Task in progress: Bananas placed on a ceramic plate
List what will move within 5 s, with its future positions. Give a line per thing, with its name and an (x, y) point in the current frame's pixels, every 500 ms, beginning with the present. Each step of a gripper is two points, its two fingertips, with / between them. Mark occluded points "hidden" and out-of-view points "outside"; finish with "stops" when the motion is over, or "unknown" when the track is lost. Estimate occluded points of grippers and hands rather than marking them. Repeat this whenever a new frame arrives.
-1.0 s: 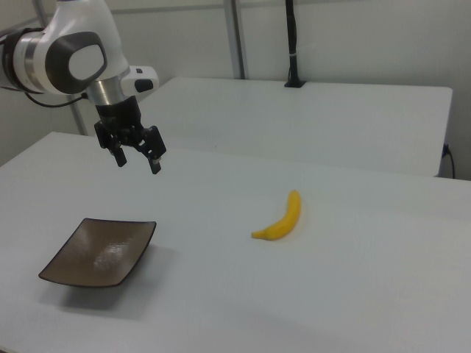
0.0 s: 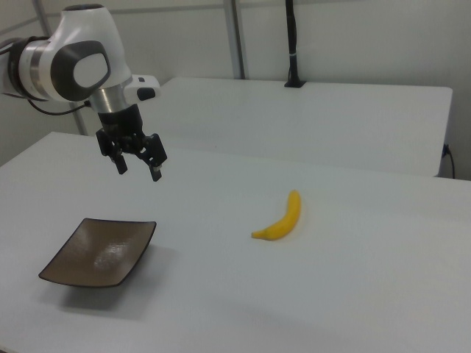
yellow banana: (285, 221) (285, 221) (285, 221) (285, 221) (285, 221) (286, 218) (289, 214) (277, 205) (248, 190) (208, 186) (155, 195)
gripper: (157, 178)/(126, 172) (180, 178)/(149, 174) (222, 185)/(190, 181) (274, 200)/(243, 194) (297, 212)/(267, 204) (305, 225)/(277, 217) (298, 225)/(289, 222) (302, 205)/(292, 203) (271, 191)/(261, 188) (223, 191)/(213, 189) (170, 202)/(159, 201)

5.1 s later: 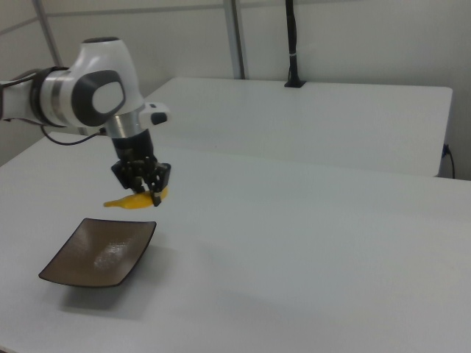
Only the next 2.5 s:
yellow banana: (144, 197) (131, 218) (118, 238) (106, 254) (98, 259) (91, 263)
gripper: (159, 203)/(148, 202) (124, 220)/(110, 219) (132, 216)/(98, 214) (150, 189)/(118, 186) (164, 185)/(133, 181) (162, 183)/(130, 178)

